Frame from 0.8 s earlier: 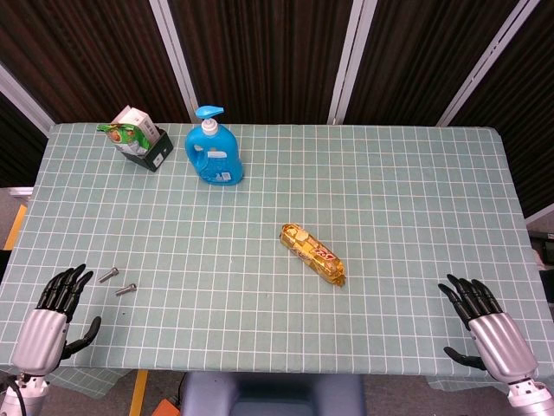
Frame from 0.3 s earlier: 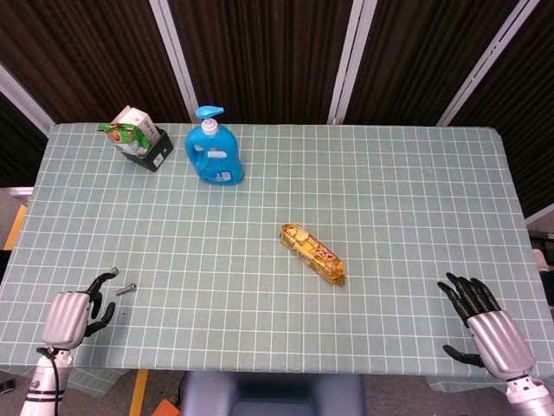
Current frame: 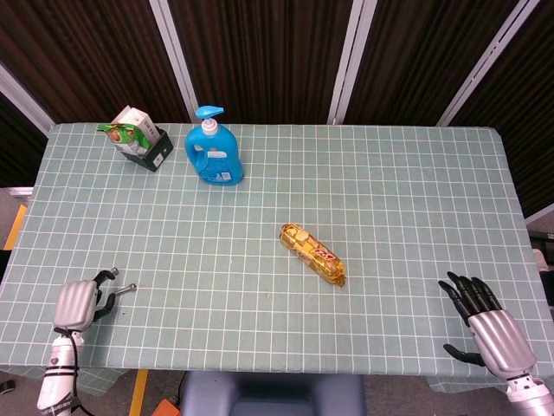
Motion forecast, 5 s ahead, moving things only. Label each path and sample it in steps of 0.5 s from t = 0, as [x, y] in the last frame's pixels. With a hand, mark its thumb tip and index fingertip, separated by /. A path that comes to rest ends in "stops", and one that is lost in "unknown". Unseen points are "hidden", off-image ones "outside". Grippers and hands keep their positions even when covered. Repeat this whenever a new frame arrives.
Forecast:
left robot hand: [113, 295]/[114, 277] [105, 287]/[105, 274] [105, 283]/[105, 273] [103, 282]/[103, 274] [101, 281]/[101, 275] [101, 279]/[100, 272] [105, 276]/[104, 269] [106, 276]/[106, 263] [104, 285]/[103, 267] [110, 294]/[109, 279] [116, 301]/[115, 289]

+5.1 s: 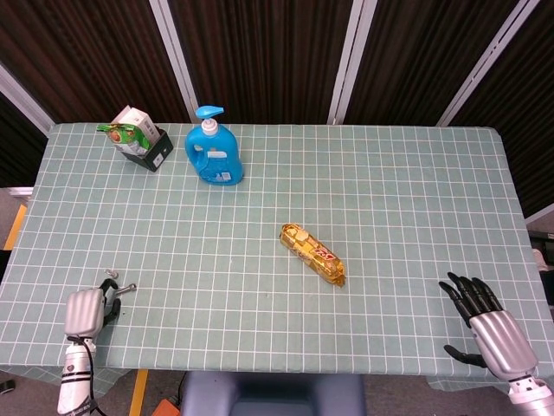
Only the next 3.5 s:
left robot hand: [118, 300]/[117, 288] [118, 295]/[117, 289] [118, 294]/[116, 288] [117, 291]/[115, 285] [121, 290]/[120, 283] [125, 292]/[124, 285] [126, 293]/[126, 286] [129, 293]/[129, 284]

